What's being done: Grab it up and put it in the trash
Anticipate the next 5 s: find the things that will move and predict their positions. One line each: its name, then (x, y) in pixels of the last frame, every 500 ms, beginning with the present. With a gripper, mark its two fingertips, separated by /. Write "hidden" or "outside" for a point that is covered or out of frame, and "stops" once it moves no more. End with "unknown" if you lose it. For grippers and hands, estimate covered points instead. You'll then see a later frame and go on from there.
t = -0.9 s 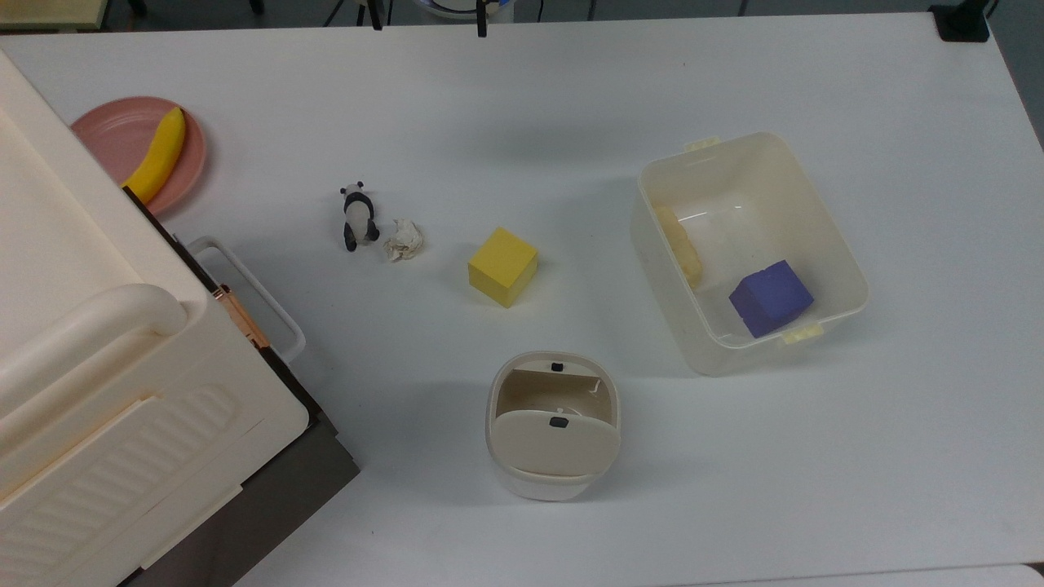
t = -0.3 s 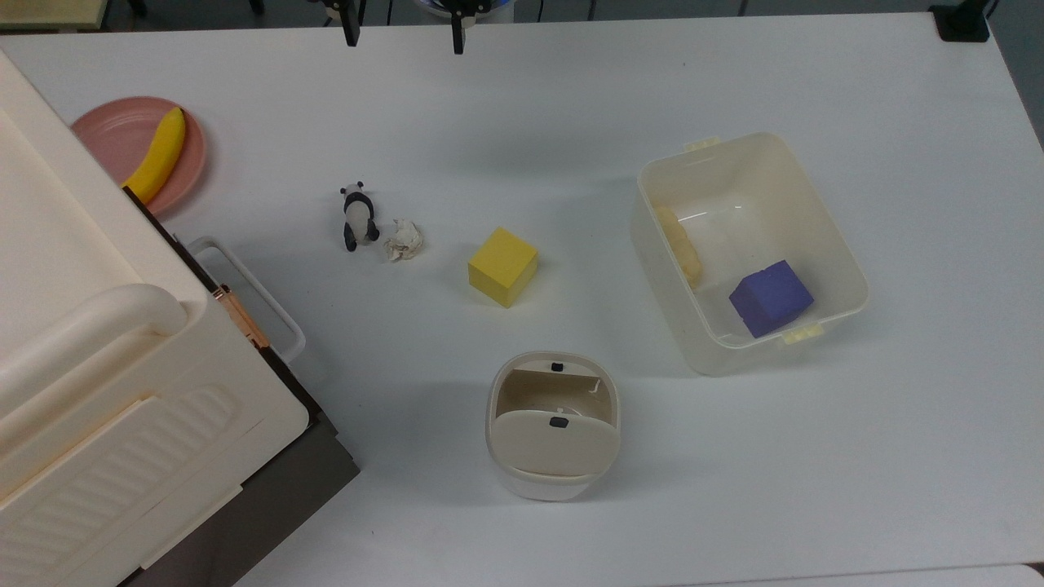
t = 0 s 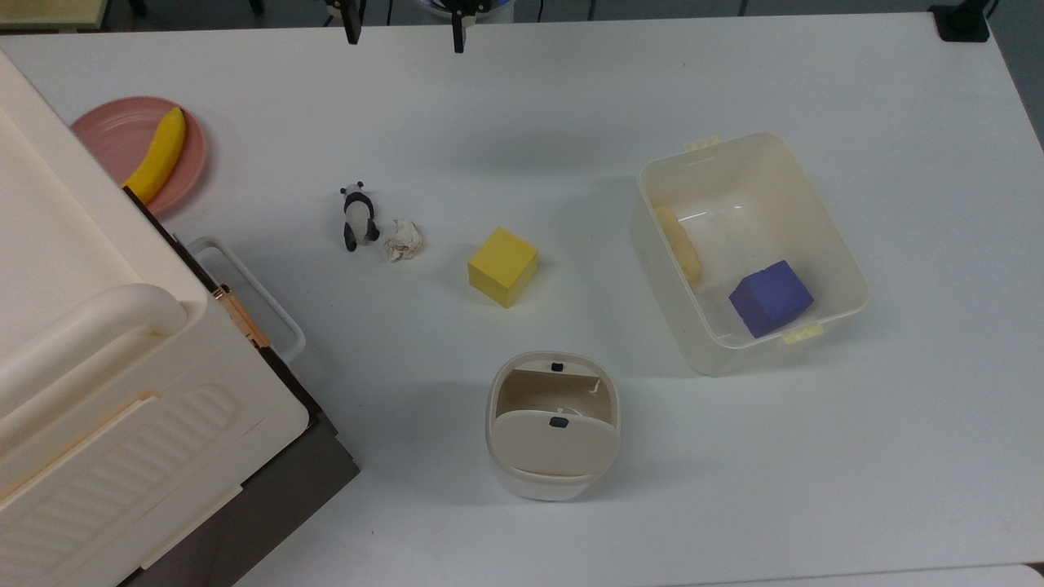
crumpled white paper ball: (403, 241) (403, 241) (403, 241) (403, 241) (403, 241) (403, 241) (403, 241) (403, 241) (409, 238) (410, 250) (413, 266)
black two-finger gripper: (352, 44)/(458, 52) (380, 74)/(478, 83) (382, 134)/(464, 107) (383, 189)/(452, 139) (367, 244)/(432, 193) (370, 263)/(432, 213) (374, 261)/(436, 212) (387, 258)/(447, 212) (401, 250)/(426, 231) (402, 259)/(421, 245) (406, 270)/(421, 258)

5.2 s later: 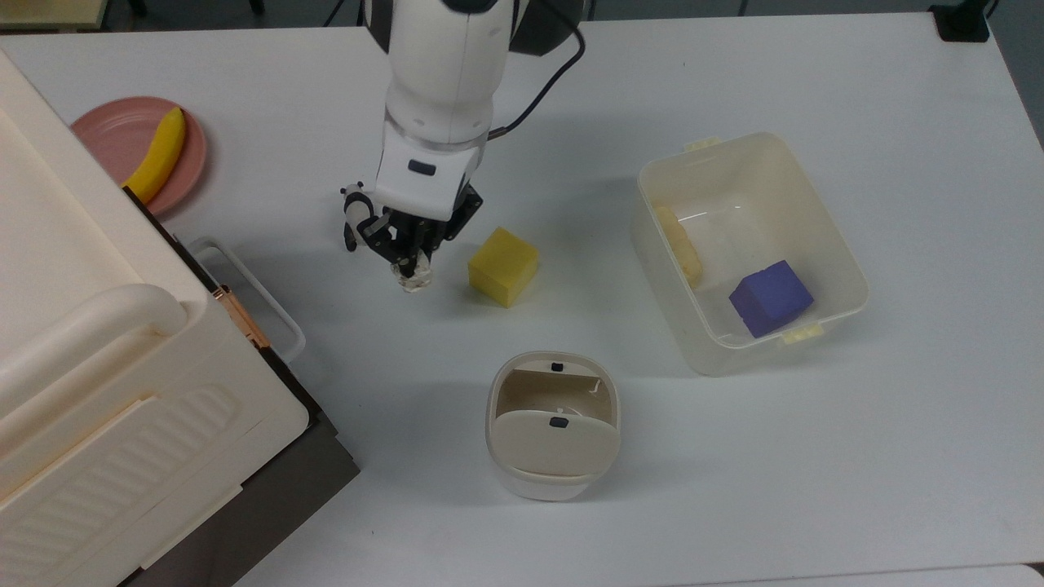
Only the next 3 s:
crumpled white paper ball: (414, 272) (494, 307) (532, 366) (535, 383) (535, 386) hidden hidden
black two-finger gripper: (408, 276)/(424, 263) (486, 309)/(507, 296) (522, 366)/(547, 355) (527, 384)/(552, 372) (520, 385)/(558, 373) (499, 377)/(573, 361) (457, 225)/(548, 233)

